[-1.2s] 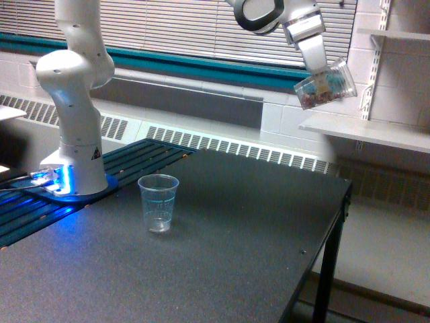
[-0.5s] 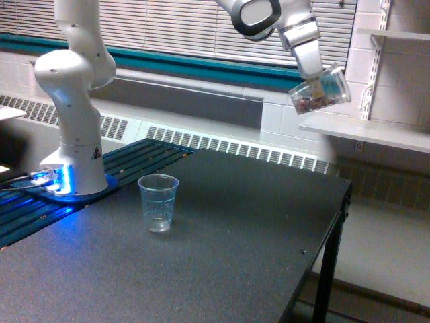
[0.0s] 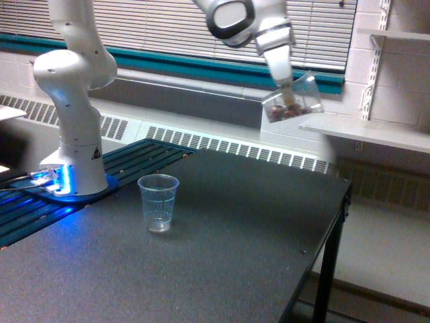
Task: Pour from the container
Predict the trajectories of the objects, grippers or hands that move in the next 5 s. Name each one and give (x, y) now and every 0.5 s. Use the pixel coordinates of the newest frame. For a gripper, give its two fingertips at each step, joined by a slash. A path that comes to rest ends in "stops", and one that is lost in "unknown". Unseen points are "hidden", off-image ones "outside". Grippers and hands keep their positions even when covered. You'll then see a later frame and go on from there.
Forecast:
clear plastic cup with beans: (293, 99) (259, 104) (224, 114) (191, 123) (170, 129) (158, 131) (151, 131) (145, 131) (140, 131) (138, 127) (136, 129)
gripper: (298, 100)/(298, 100) (264, 105)/(264, 105) (229, 116)/(229, 116) (193, 126)/(194, 126) (171, 132)/(172, 132) (156, 134)/(158, 134) (149, 131)/(151, 132) (145, 134)/(147, 134) (138, 132)/(140, 132) (136, 127)/(138, 127) (134, 128)/(136, 129)

